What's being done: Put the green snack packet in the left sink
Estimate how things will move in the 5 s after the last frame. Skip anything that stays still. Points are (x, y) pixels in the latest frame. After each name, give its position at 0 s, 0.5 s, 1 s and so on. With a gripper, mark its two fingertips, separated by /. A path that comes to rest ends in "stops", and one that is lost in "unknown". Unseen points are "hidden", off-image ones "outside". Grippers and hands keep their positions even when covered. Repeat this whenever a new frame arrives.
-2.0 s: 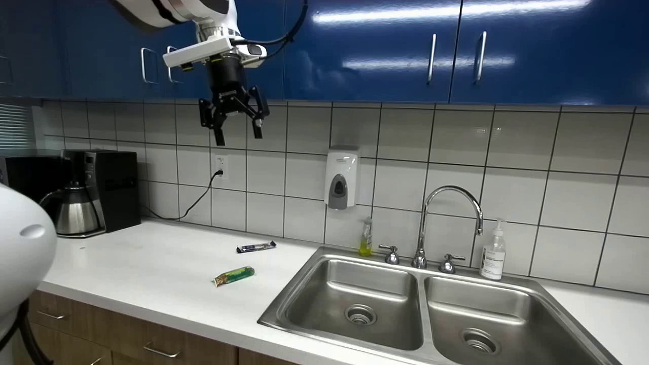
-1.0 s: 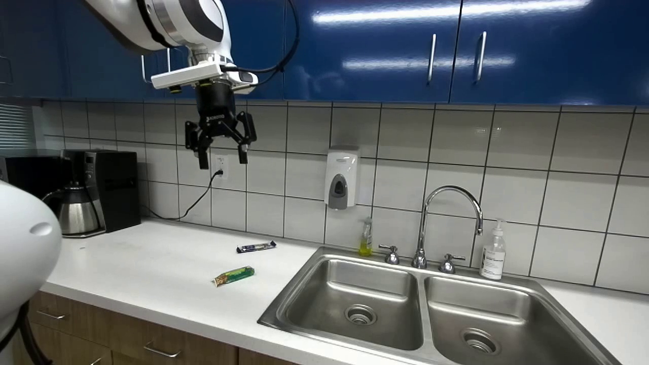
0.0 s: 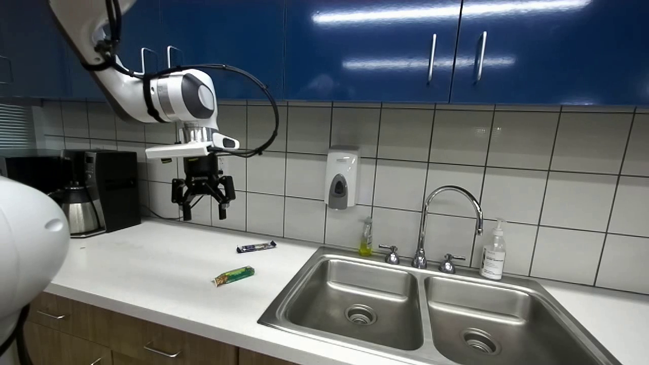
gripper: (223, 219)/(190, 221) (225, 238)/(194, 239) (228, 250)/(200, 251) (237, 259)/(211, 260) (238, 261)/(212, 262) (238, 262)/(213, 264) (238, 263)/(213, 264) (235, 266)/(212, 266) (235, 265)/(215, 263) (237, 270)/(219, 266) (238, 273)/(221, 268)

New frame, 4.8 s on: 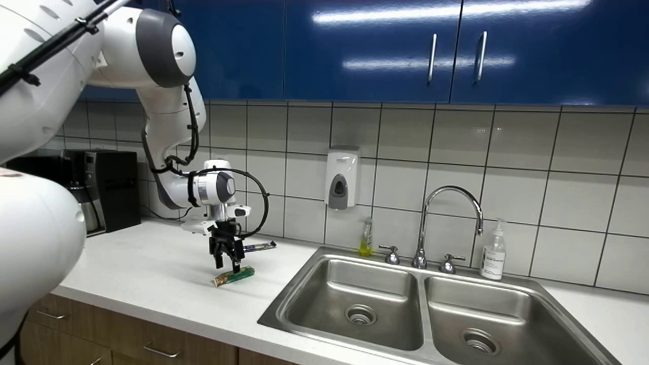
green snack packet: (233, 276) (233, 276) (233, 276) (234, 276) (237, 274) (240, 267) (240, 252) (251, 251) (262, 250) (278, 256) (296, 267)
gripper: (237, 272)/(220, 268) (240, 274)/(224, 270) (242, 277)/(227, 273) (239, 278)/(232, 276) (240, 278)/(233, 275) (244, 268)/(237, 266) (244, 255)/(237, 253) (251, 250)/(244, 248) (263, 250)/(256, 249) (281, 257)/(275, 255) (299, 271)/(293, 269)

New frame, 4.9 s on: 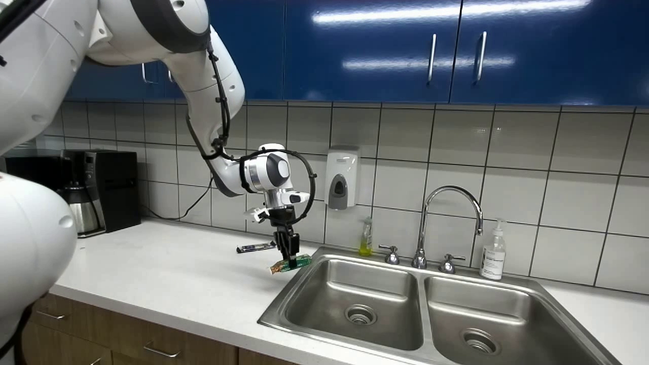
green snack packet: (291, 264) (308, 277) (320, 289) (334, 300) (337, 309) (341, 317) (345, 324) (347, 328) stops
gripper: (294, 267)/(288, 265) (312, 280)/(306, 277) (324, 293)/(319, 290) (338, 304)/(332, 300) (341, 313)/(336, 309) (345, 321)/(339, 316) (347, 331)/(342, 326) (348, 335)/(343, 330) (352, 334)/(342, 326) (355, 319)/(342, 311) (349, 300)/(337, 293)

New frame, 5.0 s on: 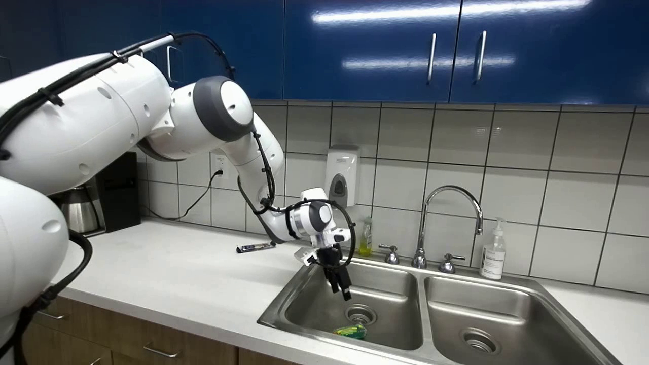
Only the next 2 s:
gripper: (349, 300)/(337, 293) (344, 285)/(329, 281) (332, 274)/(312, 273) (314, 271)/(291, 271) (300, 270)/(275, 271)

